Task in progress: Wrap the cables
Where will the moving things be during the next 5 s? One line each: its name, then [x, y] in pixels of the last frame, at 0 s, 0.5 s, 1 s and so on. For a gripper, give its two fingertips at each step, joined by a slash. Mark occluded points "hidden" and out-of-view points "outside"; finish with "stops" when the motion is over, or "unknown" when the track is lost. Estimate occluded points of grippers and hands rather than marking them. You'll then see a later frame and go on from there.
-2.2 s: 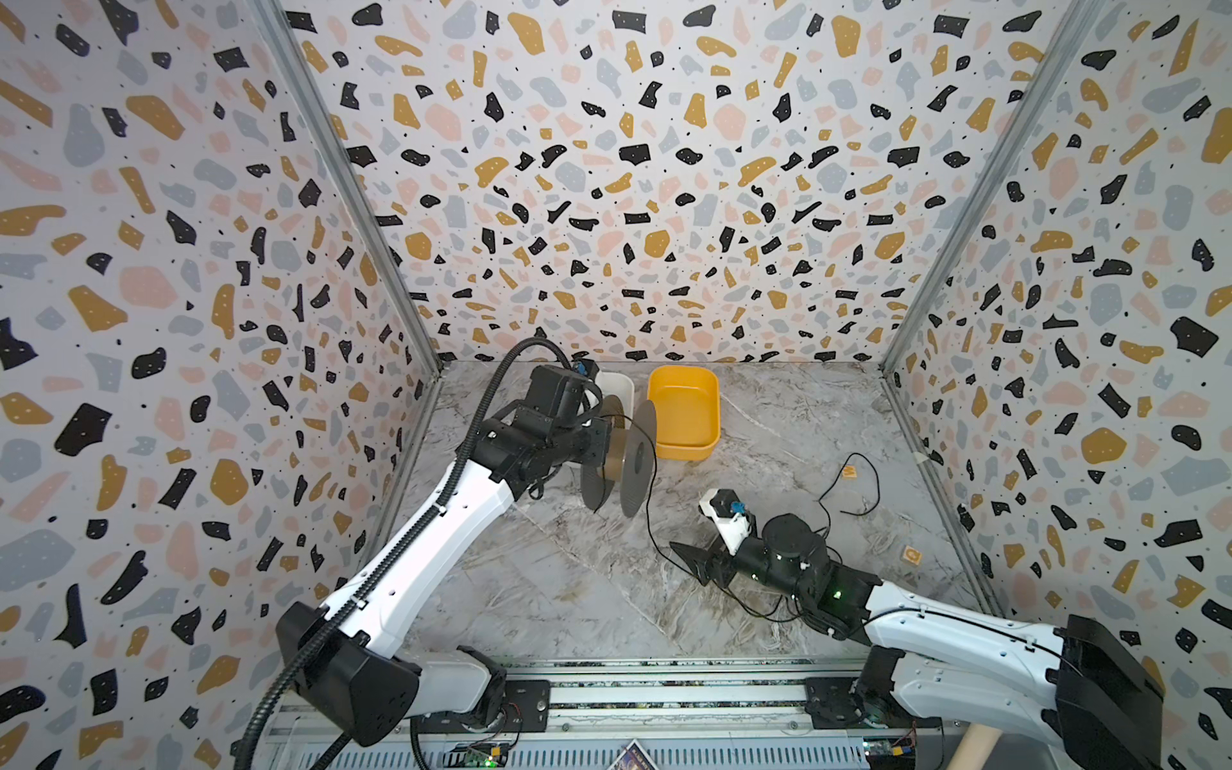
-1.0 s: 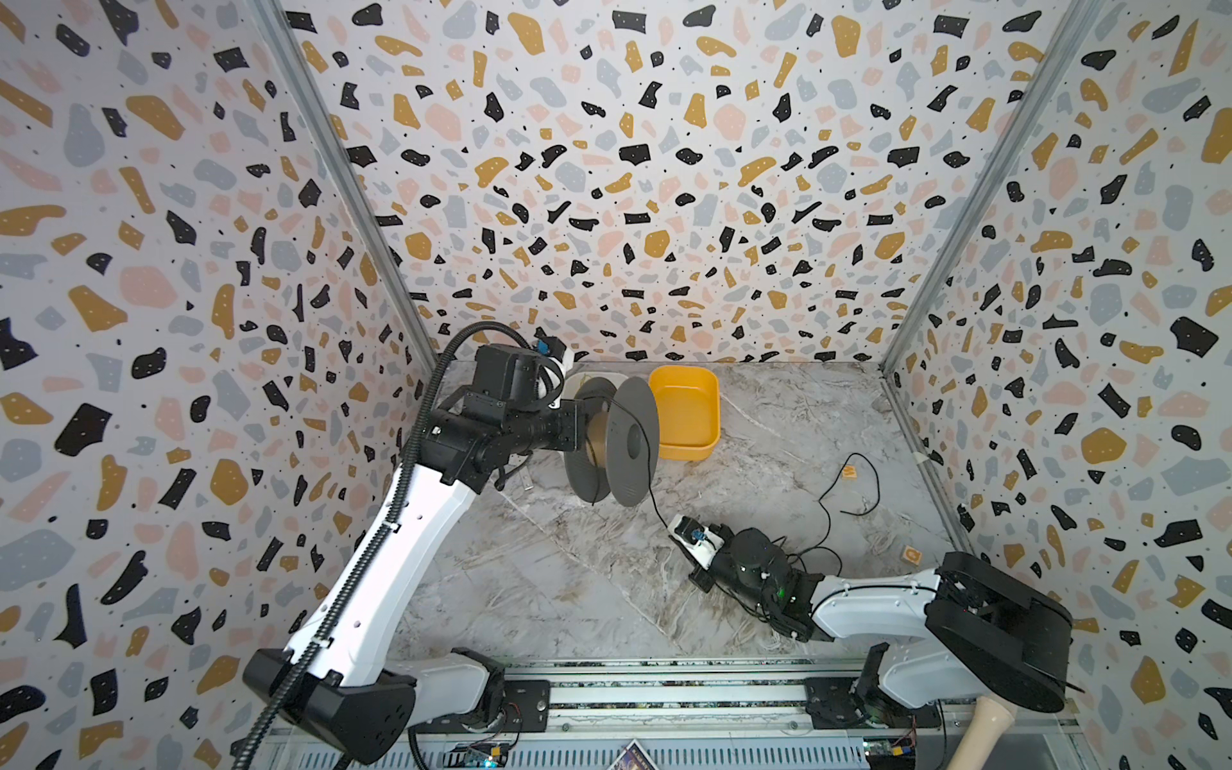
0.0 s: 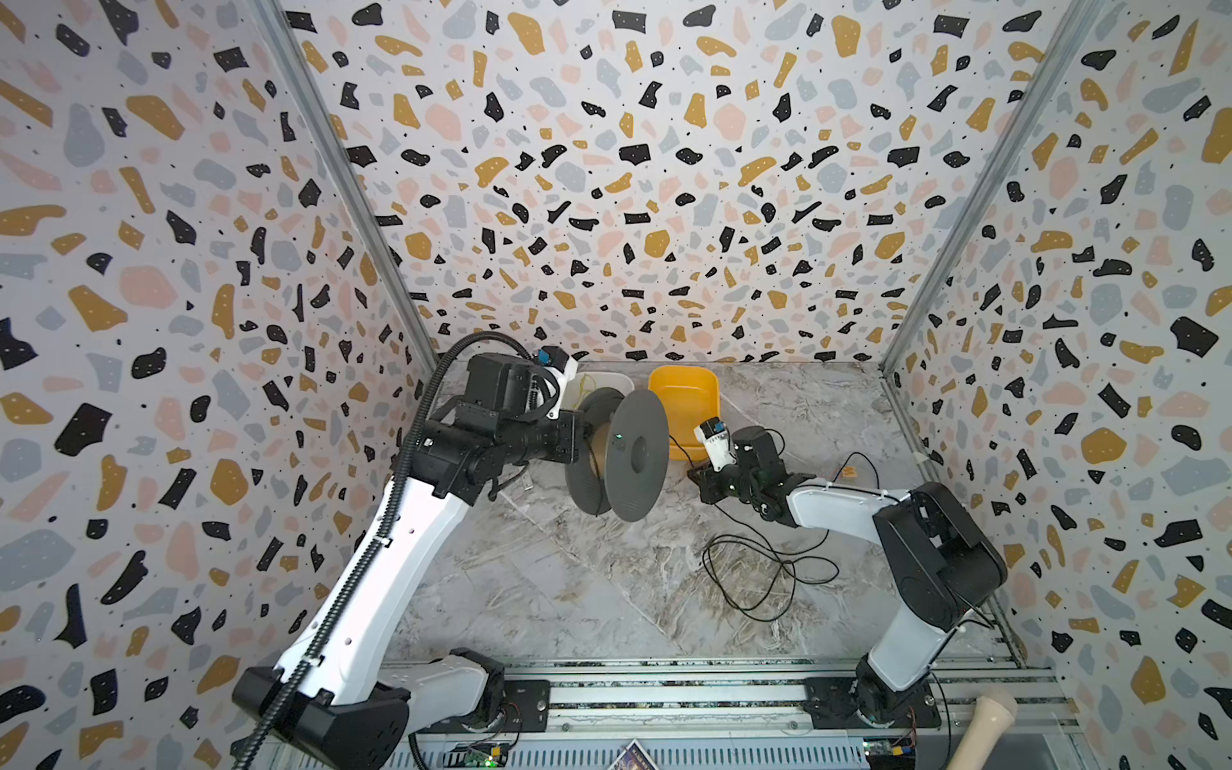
grey cable spool: [616, 452] [626, 416] [622, 398] [612, 393] [601, 392] [600, 400] [600, 394] [608, 380] [619, 386] [620, 391] [610, 400]
black cable: [766, 545] [762, 545] [756, 545] [741, 543] [723, 542] [701, 551] [693, 550] stops
robot's left gripper: [590, 429]/[591, 429] [593, 399]/[594, 399] [591, 389]/[592, 388] [576, 386]/[577, 385] [567, 392]/[568, 391] [567, 398]/[569, 397] [567, 389]/[568, 388] [577, 379]/[579, 378] [588, 385]/[589, 384] [590, 396]/[591, 396] [577, 398]/[578, 397]
robot's right gripper: [687, 474]/[688, 474] [667, 513]/[669, 513] [652, 515]/[653, 514] [636, 516]/[637, 515] [615, 520]/[616, 519] [599, 508]/[600, 506] [627, 502]/[628, 501] [636, 505]/[637, 504] [622, 500]/[623, 499] [608, 478]/[609, 477] [618, 455]/[619, 454]

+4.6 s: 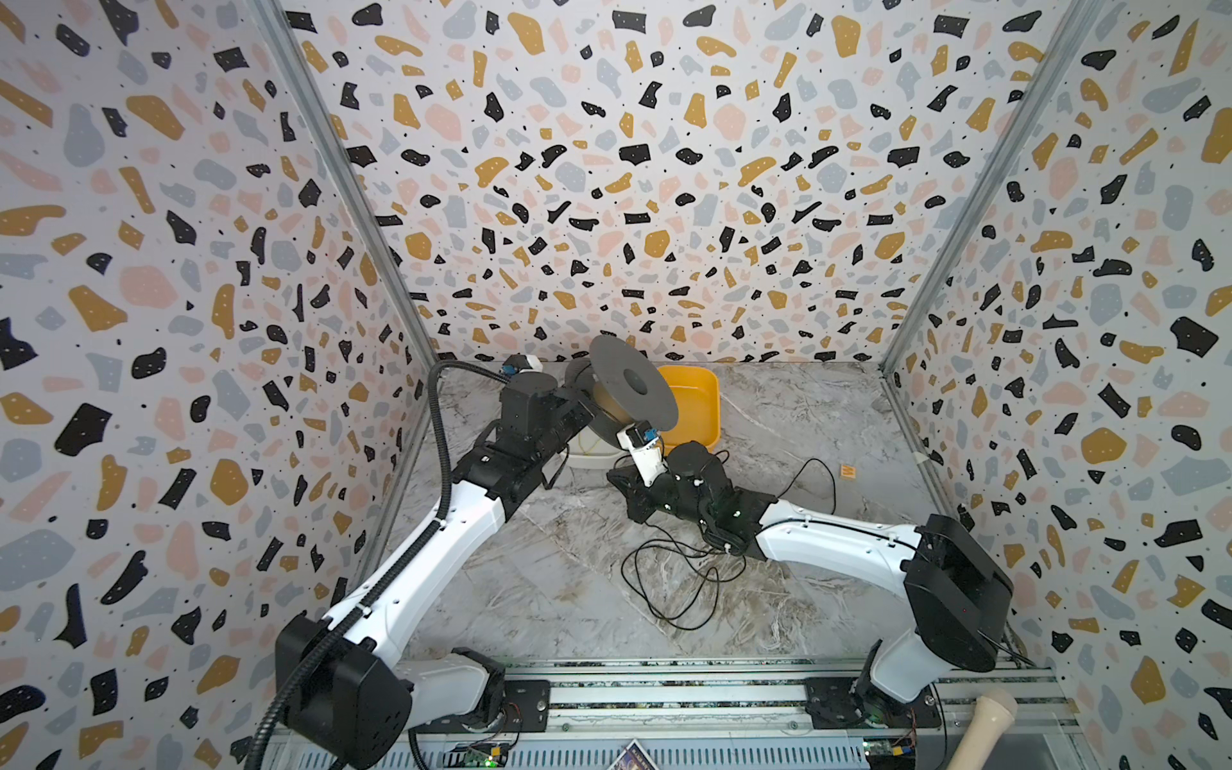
grey cable spool: [620, 393] [606, 402] [606, 412] [605, 425] [604, 439] [602, 449] [601, 452] [603, 451] stops
black cable: [693, 547] [693, 543] [693, 542] [694, 541] [695, 539] [695, 537] [695, 537] [698, 523] [699, 506] stops
robot's left gripper: [588, 395]/[589, 394] [574, 399]/[575, 399] [582, 402]/[583, 401] [578, 415]/[580, 414] [586, 419]/[587, 419] [590, 427]/[591, 428] [590, 429]/[591, 430] [590, 427]/[592, 428] [593, 429]/[595, 430] [598, 417]/[600, 418] [593, 415]/[595, 415]
robot's right gripper: [608, 475]/[609, 474] [618, 456]/[619, 455] [608, 459]/[609, 458] [625, 449]/[626, 448] [639, 429]/[640, 428] [641, 416]/[642, 415] [642, 419]/[643, 418] [644, 412]/[646, 411] [671, 396]/[672, 395] [673, 428]/[676, 427] [679, 455]/[683, 453]

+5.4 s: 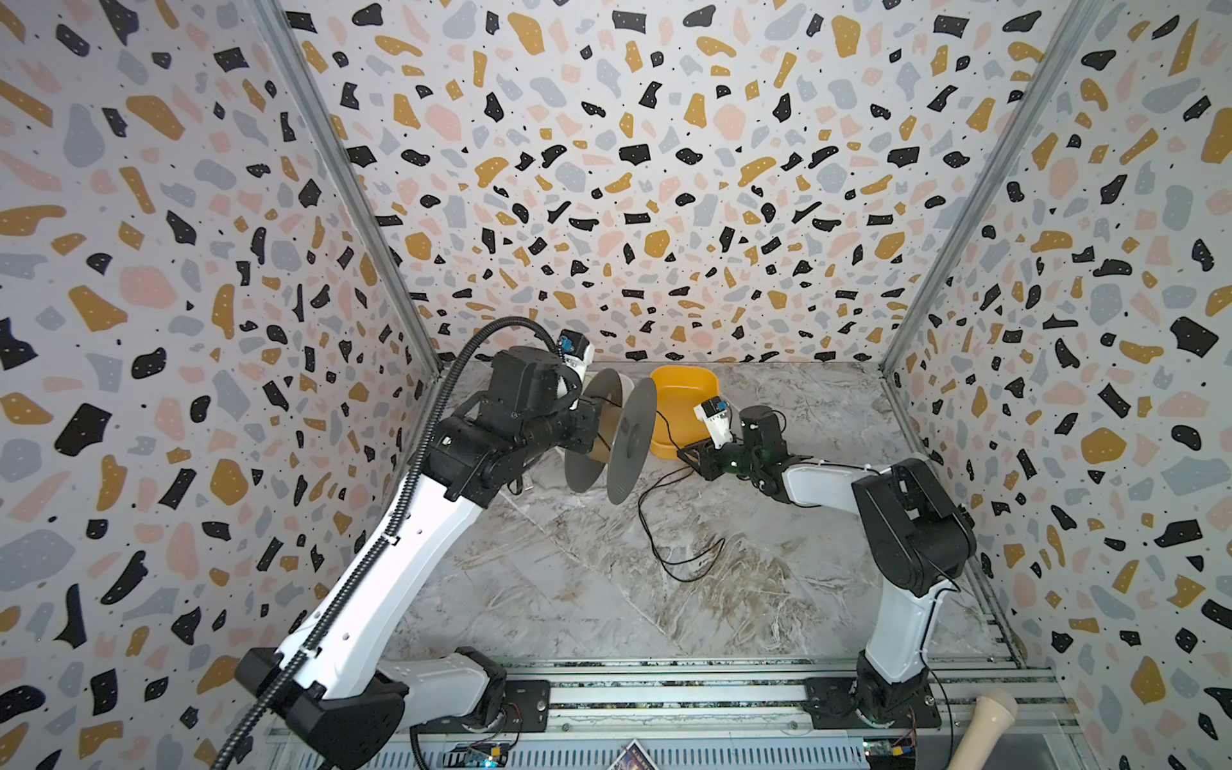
grey cable spool: [610, 435] [610, 437] [612, 415] [600, 400] [580, 411] [580, 427] [586, 429] [592, 433] [594, 440] [587, 437] [587, 415]
black cable: [701, 497] [701, 497] [701, 498] [695, 500] [691, 503] [689, 506] [689, 505] [689, 505] [686, 510] [678, 517] [682, 506]
robot's left gripper: [593, 406]/[595, 407] [591, 407]/[593, 408] [587, 394]/[588, 394] [572, 383]/[573, 383] [550, 401]/[551, 400] [556, 410]/[557, 410] [567, 410]/[569, 410] [581, 410]/[583, 410] [585, 418]/[586, 418] [578, 410]/[580, 410] [570, 394]/[572, 394]
robot's right gripper: [676, 454]/[683, 450] [671, 455]/[672, 454] [661, 479]/[662, 478] [636, 489]/[637, 488] [608, 490]/[609, 489] [597, 461]/[599, 459] [604, 453]/[605, 452] [616, 454]/[618, 453] [619, 464]/[628, 456] [636, 488]/[662, 462] [649, 501]/[670, 479]

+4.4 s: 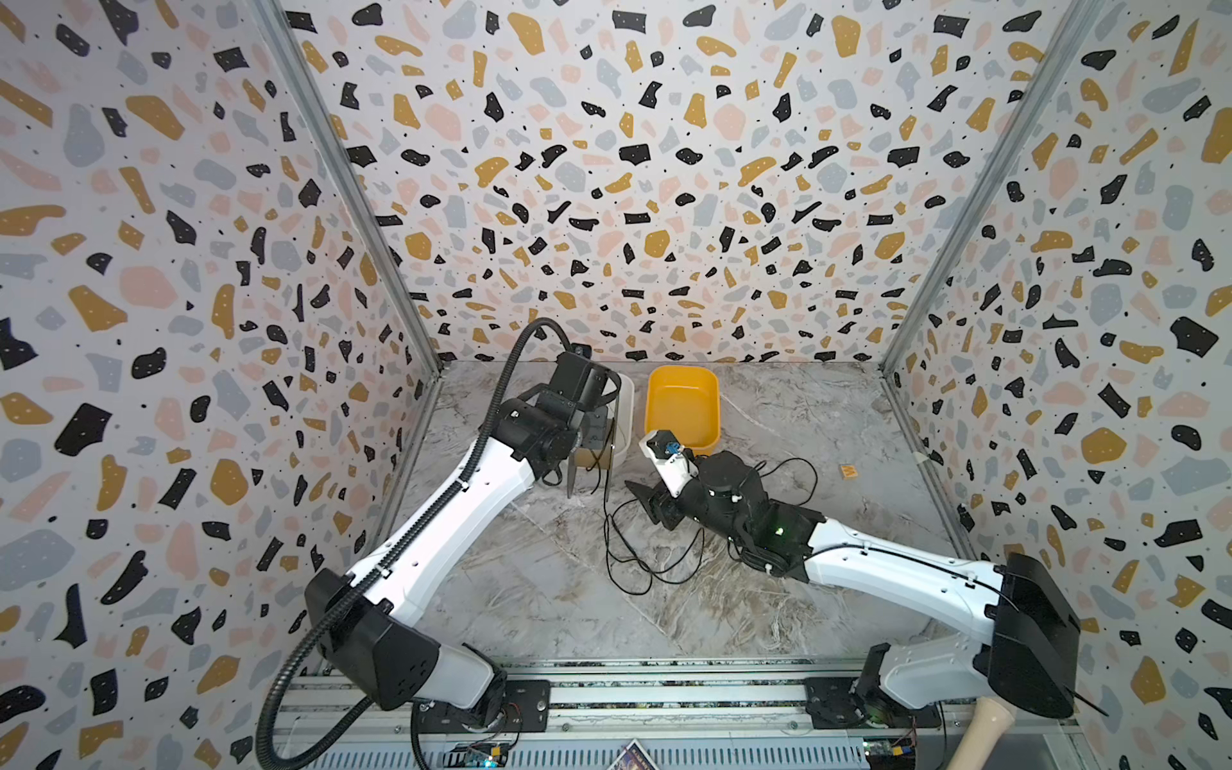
grey cable spool: [587, 443] [587, 421] [585, 402] [581, 396] [581, 395] [565, 388] [529, 366] [528, 367] [536, 366] [549, 369] [557, 375]
black cable: [678, 520] [681, 509] [683, 499] [681, 495] [681, 495] [684, 490] [691, 479] [723, 475] [739, 464] [732, 470] [733, 477]
robot's left gripper: [579, 416]/[581, 417] [574, 399]/[576, 399] [562, 376]/[564, 376] [558, 371]/[560, 371] [556, 374]/[557, 374] [535, 370]/[536, 370] [503, 346]/[505, 346] [498, 345]/[500, 345] [506, 345]/[507, 345] [523, 351]/[524, 351] [530, 355]/[532, 355]
robot's right gripper: [628, 480]/[654, 455] [656, 491]/[679, 470] [637, 495]/[658, 476] [633, 478]/[650, 476] [612, 475]/[630, 477] [630, 481]/[631, 481] [677, 470]/[678, 470] [734, 487]/[734, 487] [773, 478]/[774, 479] [743, 477]/[765, 478] [677, 477]/[704, 457]

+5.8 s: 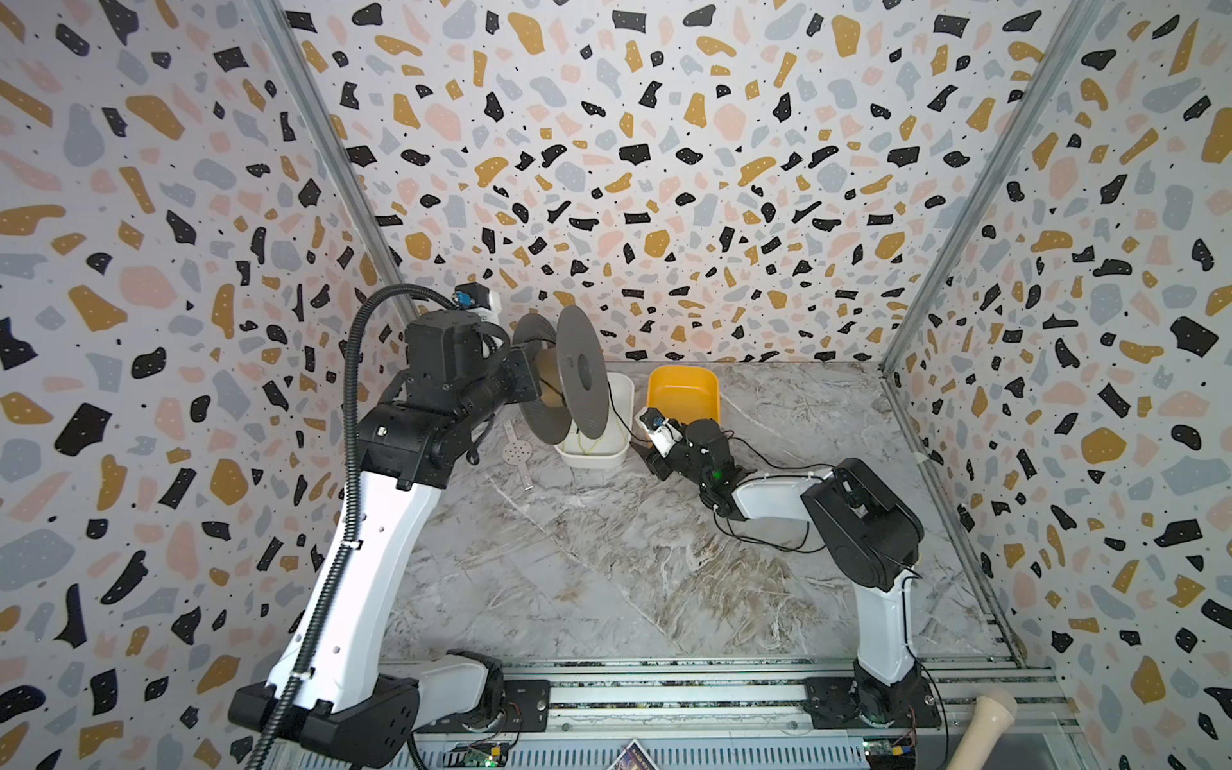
grey cable spool: [560, 373] [559, 369] [557, 371] [554, 385] [554, 385] [558, 397] [562, 408] [575, 420] [583, 429] stops
black cable: [739, 481] [733, 481] [726, 482] [718, 485] [716, 491] [716, 493] [716, 495] [716, 492] [715, 488] stops
robot's left gripper: [529, 356]/[531, 356] [530, 356]/[532, 356] [521, 360]/[522, 360] [523, 374]/[524, 373] [521, 371]/[522, 370] [530, 390]/[531, 390] [533, 390]/[535, 390] [554, 396]/[556, 396] [566, 404]/[568, 404] stops
robot's right gripper: [631, 443]/[649, 424] [629, 447]/[630, 446] [614, 477]/[615, 475] [602, 500]/[603, 499] [589, 526]/[590, 524] [563, 547]/[564, 545] [579, 495]/[580, 493] [610, 429]/[611, 427] [621, 387]/[624, 384] [642, 376]/[645, 374] [650, 404]/[653, 403]

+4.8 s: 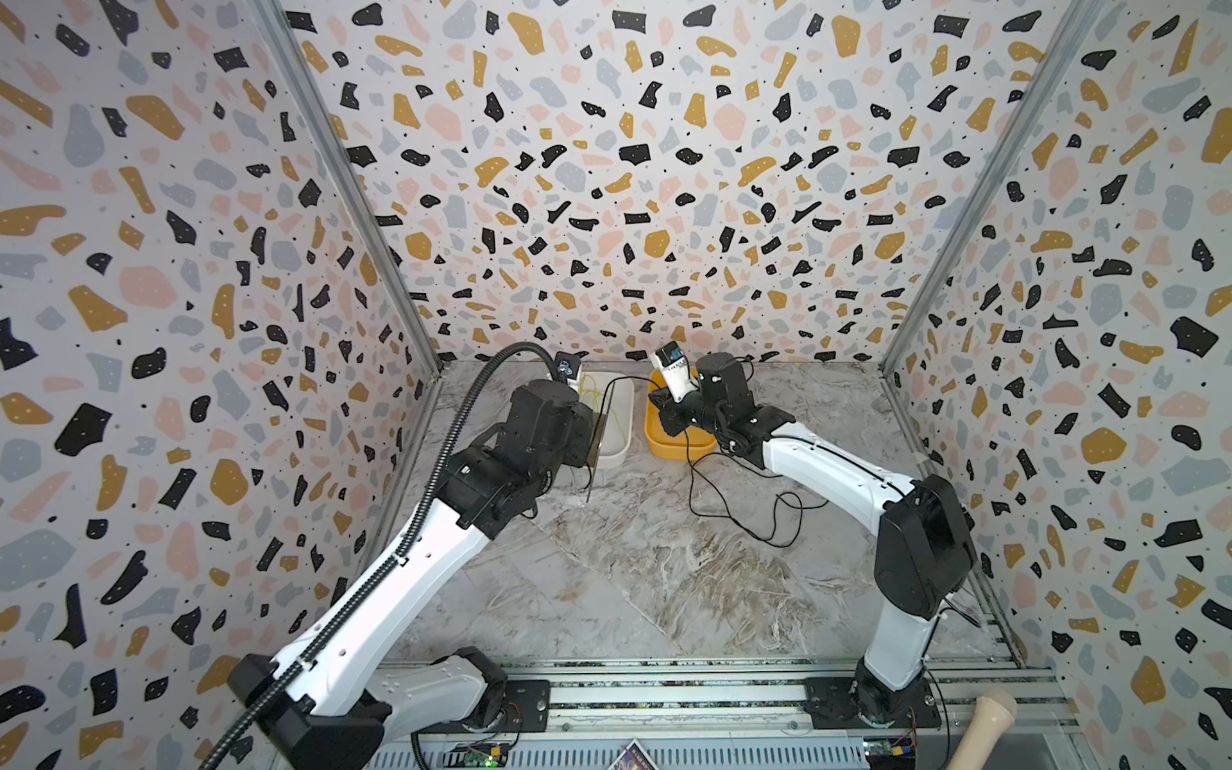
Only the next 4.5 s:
grey cable spool: [581, 435] [585, 437] [589, 416] [594, 410] [600, 413] [597, 399] [588, 403] [586, 412] [589, 420] [600, 421]
robot's left gripper: [565, 412]/[566, 412] [569, 410]/[570, 410] [570, 382]/[572, 382] [571, 385]/[573, 385] [577, 386]/[578, 387] [573, 370]/[575, 370] [560, 379]/[562, 379] [559, 391]/[560, 391] [561, 398]/[563, 398] [585, 403]/[587, 403]
robot's right gripper: [650, 395]/[653, 394] [649, 421]/[652, 420] [658, 470]/[672, 461] [664, 471]/[680, 458] [669, 473]/[670, 472] [653, 504]/[655, 503] [617, 531]/[618, 530] [603, 522]/[604, 521] [626, 467]/[627, 465] [641, 424]/[642, 422]

